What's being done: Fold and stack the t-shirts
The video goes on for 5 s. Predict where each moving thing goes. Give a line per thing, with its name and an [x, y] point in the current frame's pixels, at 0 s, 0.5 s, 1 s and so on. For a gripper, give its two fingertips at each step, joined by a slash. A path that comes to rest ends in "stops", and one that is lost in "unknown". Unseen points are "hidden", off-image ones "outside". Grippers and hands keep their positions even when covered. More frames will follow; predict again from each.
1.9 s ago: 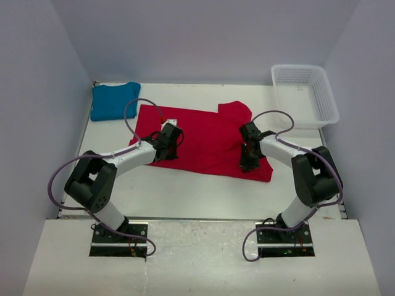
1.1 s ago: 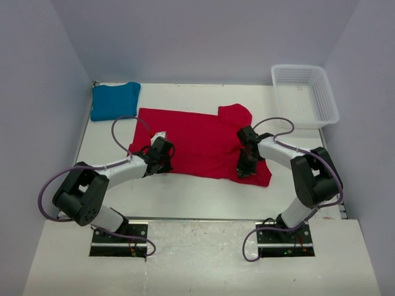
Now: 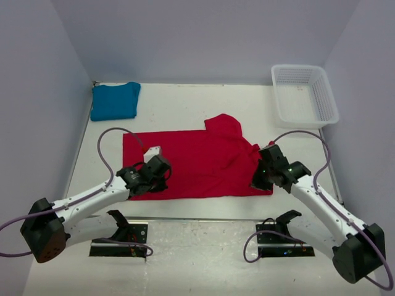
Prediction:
red t-shirt: [198, 162] [198, 162] [198, 162] [198, 162] [198, 162] [198, 162] [198, 161] [198, 163] [198, 166] [197, 169] [196, 170]
robot's left gripper: [164, 185]/[164, 185] [196, 148]/[197, 148] [203, 114]/[209, 114] [207, 118]/[214, 118] [212, 120]/[216, 120] [217, 124]/[217, 124] [222, 117]/[222, 117] [220, 127]/[220, 127] [216, 147]/[216, 147] [214, 162]/[214, 162] [209, 155]/[214, 157]
robot's right gripper: [250, 185]/[250, 185] [241, 138]/[252, 141] [240, 116]/[256, 121] [236, 109]/[251, 114] [234, 110]/[249, 115] [234, 119]/[248, 124] [233, 119]/[247, 124] [236, 127]/[250, 131] [236, 126]/[250, 130] [230, 130]/[240, 132] [218, 137]/[230, 138]

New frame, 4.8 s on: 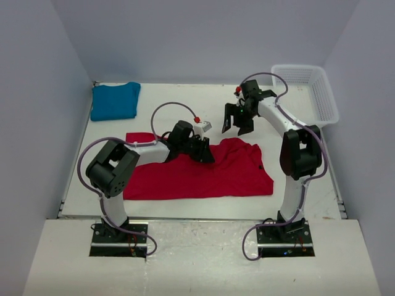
robot's left gripper: [211, 159]/[215, 161] [207, 148]/[212, 150] [201, 142]/[206, 144] [198, 146]/[204, 148] [193, 147]/[198, 148] [191, 145]/[197, 146] [191, 146]/[196, 147] [191, 148]/[196, 149] [191, 151]/[196, 152] stops
robot's right gripper: [223, 132]/[237, 135] [220, 145]/[231, 147] [228, 146]/[228, 146] [229, 163]/[238, 164] [220, 149]/[230, 150] [222, 156]/[229, 156] [226, 160]/[228, 160] [229, 164]/[229, 164] [227, 179]/[240, 178] [226, 168]/[237, 167] [226, 166]/[235, 164]

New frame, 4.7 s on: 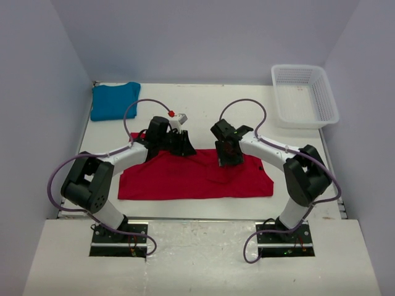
robot's left gripper: [191, 152]/[196, 153] [191, 152]/[196, 153] [189, 152]/[194, 153] [159, 142]/[169, 141] [133, 135]/[140, 133] [131, 135]/[137, 133] [129, 132]/[134, 130] [128, 132]/[136, 129] [128, 137]/[136, 134] [133, 135]/[133, 135] [140, 133]/[140, 133]
robot's right gripper: [224, 166]/[234, 165] [229, 166]/[234, 165] [232, 163]/[232, 163] [232, 161]/[232, 161] [229, 160]/[229, 160] [228, 160]/[228, 160] [228, 161]/[228, 161] [228, 161]/[228, 161] [227, 161]/[227, 161] [227, 162]/[227, 162] [231, 147]/[231, 147]

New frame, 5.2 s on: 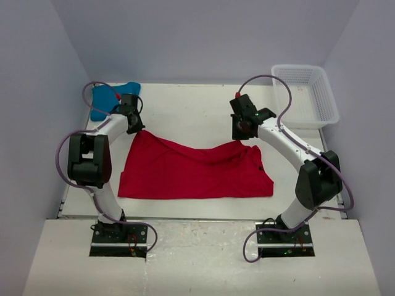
red t-shirt: [195, 170] [196, 165] [198, 159] [200, 152] [201, 147] [201, 152] [201, 157] [201, 160] stops
robot's left gripper: [138, 131]/[138, 131] [132, 130]/[132, 130] [130, 129]/[130, 129] [131, 126]/[131, 126] [131, 120]/[131, 120] [130, 130]/[130, 130] [128, 136]/[128, 136] [128, 145]/[128, 145] [127, 155]/[128, 155] [116, 157]/[129, 148] [136, 151]/[136, 151]
robot's right gripper: [237, 138]/[237, 138] [242, 120]/[242, 120] [245, 102]/[245, 102] [249, 92]/[249, 92] [246, 90]/[246, 90] [251, 114]/[251, 114] [255, 130]/[255, 130] [258, 136]/[258, 136] [259, 147]/[259, 147] [259, 154]/[259, 154] [258, 160]/[258, 160]

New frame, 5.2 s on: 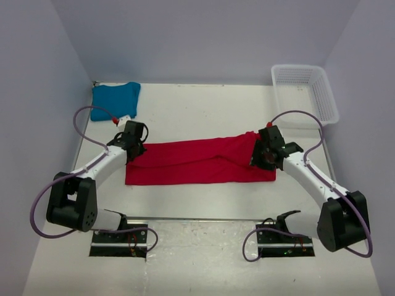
robot's left gripper: [137, 151]/[137, 151] [143, 149]/[143, 149] [148, 150]/[148, 150] [148, 149]/[148, 149] [149, 150]/[149, 150] [156, 148]/[156, 148] [207, 135]/[207, 135] [211, 143]/[211, 143] stops
robot's right gripper: [251, 164]/[261, 167] [236, 153]/[248, 154] [227, 147]/[233, 148] [227, 151]/[227, 151] [225, 158]/[225, 158] [214, 169]/[234, 167] [241, 149]/[249, 150] [241, 132]/[247, 133] [246, 131]/[253, 132] [247, 134]/[254, 135] [246, 137]/[254, 138]

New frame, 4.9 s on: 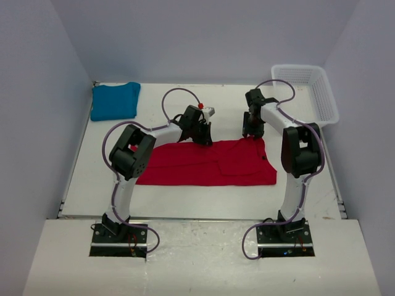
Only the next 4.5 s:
robot's left gripper: [212, 145]/[212, 145] [213, 145]/[213, 145] [214, 145]/[214, 145] [213, 144]/[213, 144] [207, 140]/[207, 140] [205, 139]/[205, 139] stops
robot's right gripper: [247, 138]/[254, 139] [246, 137]/[253, 137] [247, 137]/[253, 137] [253, 136]/[253, 136] [260, 138]/[260, 138] [260, 147]/[261, 147] [253, 125]/[261, 126] [250, 131]/[256, 132] [251, 135]/[255, 135] [254, 134]/[254, 134]

